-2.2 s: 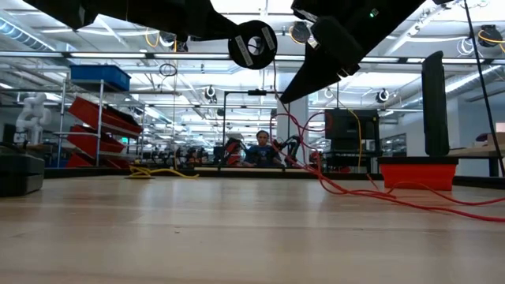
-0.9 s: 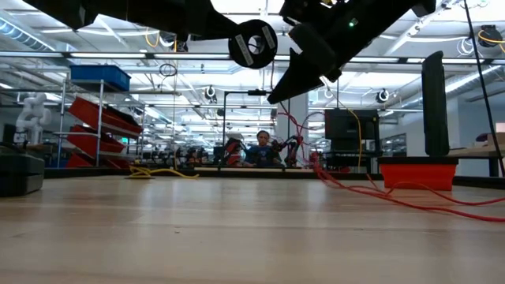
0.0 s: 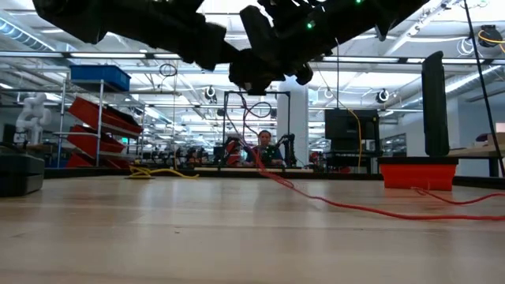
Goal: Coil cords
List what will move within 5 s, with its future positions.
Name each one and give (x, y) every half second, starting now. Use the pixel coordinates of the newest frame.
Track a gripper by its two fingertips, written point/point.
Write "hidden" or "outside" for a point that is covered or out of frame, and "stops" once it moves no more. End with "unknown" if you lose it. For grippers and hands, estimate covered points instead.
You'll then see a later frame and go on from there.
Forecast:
black spool: (251, 70) (248, 73) (247, 73) (246, 65) (245, 61) stops
red cord: (301, 189) (312, 187) (318, 184) (318, 182) (317, 182) (317, 182) (315, 186) (314, 186) (323, 181) (369, 155) (415, 129)
robot's left gripper: (244, 56)/(244, 56) (239, 61)/(239, 61) (239, 58)/(239, 58) (237, 52)/(237, 52) (237, 46)/(237, 46) stops
robot's right gripper: (234, 77)/(234, 77) (249, 66)/(249, 66) (278, 65)/(278, 65) (285, 79)/(286, 79) (302, 92)/(304, 93) (265, 76)/(268, 83) (255, 90)/(259, 95) (264, 107)/(268, 111) (252, 80)/(256, 85) (259, 98)/(259, 99) (415, 181)/(415, 181)

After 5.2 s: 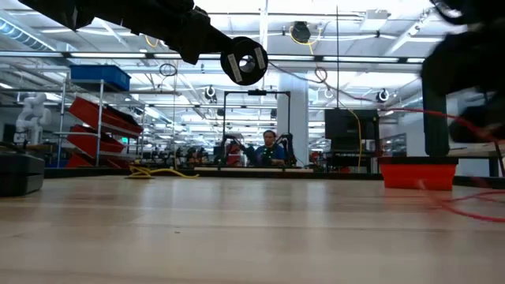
black spool: (245, 61) (245, 61) (245, 58) (245, 58) (245, 58) (246, 59) (252, 61) (255, 55) (258, 50) (261, 48) (261, 47)
red cord: (434, 118) (426, 72) (355, 199) (355, 199) (355, 199) (355, 198) (357, 196) (355, 192) (353, 187) stops
robot's left gripper: (236, 46)/(236, 46) (236, 45)/(236, 45) (237, 43)/(237, 43) (238, 42)/(238, 42) (238, 42)/(238, 42) (238, 42)/(238, 42) (242, 48)/(242, 48) (247, 42)/(247, 42) (248, 39)/(248, 39) stops
robot's right gripper: outside outside outside outside/(453, 22) (382, 43)/(373, 57) (328, 65)/(326, 73) (311, 78)/(314, 79) (293, 60)/(297, 63) (295, 84)/(301, 85) (300, 100)/(305, 100) (293, 129)/(297, 127)

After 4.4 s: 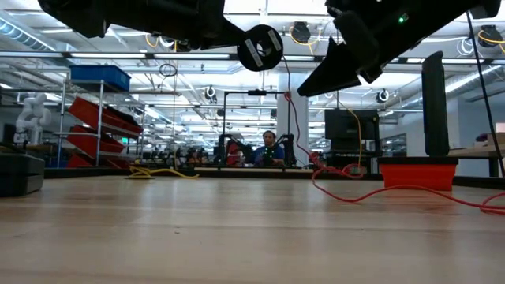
black spool: (260, 48) (261, 47) (261, 50) (262, 43) (264, 40) (260, 55) (260, 61) (264, 57) (267, 53) (272, 45) (275, 39)
red cord: (353, 185) (353, 187) (359, 190) (363, 191) (371, 171) (353, 155) (340, 149) (340, 146) (341, 143) (347, 144) (357, 161)
robot's left gripper: (249, 39)/(249, 39) (250, 38)/(250, 38) (250, 41)/(250, 41) (251, 41)/(251, 41) (253, 29)/(253, 29) (250, 46)/(250, 46) (250, 55)/(250, 55) (252, 51)/(252, 51) (256, 44)/(256, 44) (264, 40)/(264, 40) (264, 34)/(264, 34)
robot's right gripper: (302, 92)/(306, 93) (292, 128)/(298, 126) (302, 137)/(303, 137) (351, 174)/(351, 174) (286, 120)/(286, 120) (256, 66)/(256, 66) (258, 51)/(258, 51) (274, 48)/(274, 48) (276, 43)/(276, 43) (273, 29)/(273, 29) (282, 38)/(282, 38)

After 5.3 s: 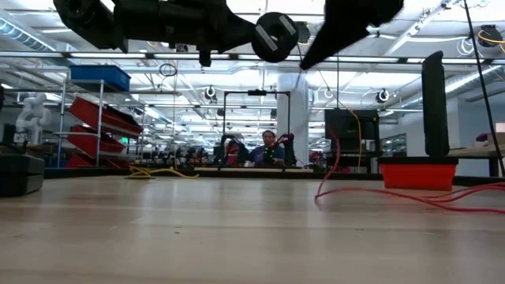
black spool: (275, 37) (274, 44) (273, 48) stops
red cord: (367, 187) (362, 179) (359, 173) (359, 171) (359, 169) (365, 169) (365, 168) (365, 168) (365, 168) (365, 166) (424, 146)
robot's left gripper: (263, 32)/(263, 32) (262, 40)/(262, 40) stops
robot's right gripper: (304, 66)/(304, 66) (334, 127)/(337, 123) (316, 160)/(323, 161) (321, 171)/(328, 170) (328, 179)/(329, 179) (391, 183)/(391, 183) (389, 158)/(388, 161) (335, 153)/(343, 164) (332, 159)/(341, 174) (316, 180)/(322, 188) (392, 154)/(392, 154)

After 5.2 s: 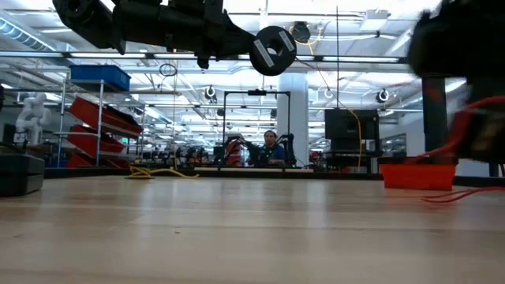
red cord: (448, 138) (436, 67) (425, 69) (413, 85) (388, 117) (383, 142) (383, 147) (383, 147) (385, 150) (391, 148) (397, 143)
robot's left gripper: (262, 44)/(262, 44) (262, 43)/(262, 43) (262, 43)/(262, 43) (262, 44)/(262, 44) (262, 44)/(262, 44) (262, 42)/(262, 42) (263, 37)/(263, 37) (263, 38)/(263, 38) (263, 38)/(263, 38) (263, 25)/(263, 25) (267, 46)/(267, 46)
robot's right gripper: outside outside outside outside (490, 61)/(467, 83) (347, 90)/(352, 92) (322, 116)/(327, 114) (341, 99)/(345, 103) (327, 102)/(332, 103) (318, 106)/(318, 106) (281, 88)/(281, 88)

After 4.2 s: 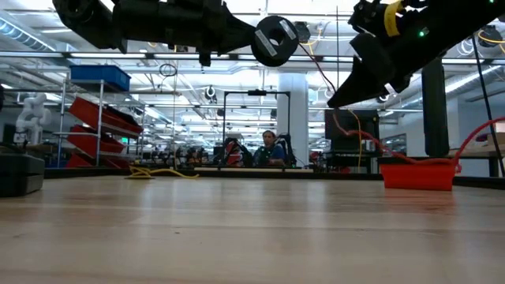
black spool: (275, 41) (276, 46) (278, 52) (276, 53) (272, 52) (268, 53) (266, 69) (268, 76) (270, 70) (267, 40) (260, 27)
red cord: (387, 151) (393, 146) (400, 140) (402, 141) (402, 145) (389, 157) (359, 185) (358, 188) (357, 181) (347, 168) (341, 154)
robot's left gripper: (263, 36)/(263, 36) (263, 31)/(263, 31) (268, 49)/(268, 49) (266, 53)/(266, 53) (259, 43)/(259, 43) (255, 42)/(255, 42) (256, 65)/(256, 65) (258, 62)/(258, 62) (260, 62)/(260, 62) (254, 19)/(254, 19) (249, 14)/(249, 14)
robot's right gripper: (330, 104)/(332, 104) (296, 99)/(296, 99) (277, 86)/(277, 86) (271, 77)/(271, 77) (274, 74)/(274, 74) (261, 85)/(261, 85) (246, 72)/(246, 72) (267, 64)/(267, 64) (291, 67)/(291, 67) (306, 75)/(306, 75) (329, 42)/(329, 43)

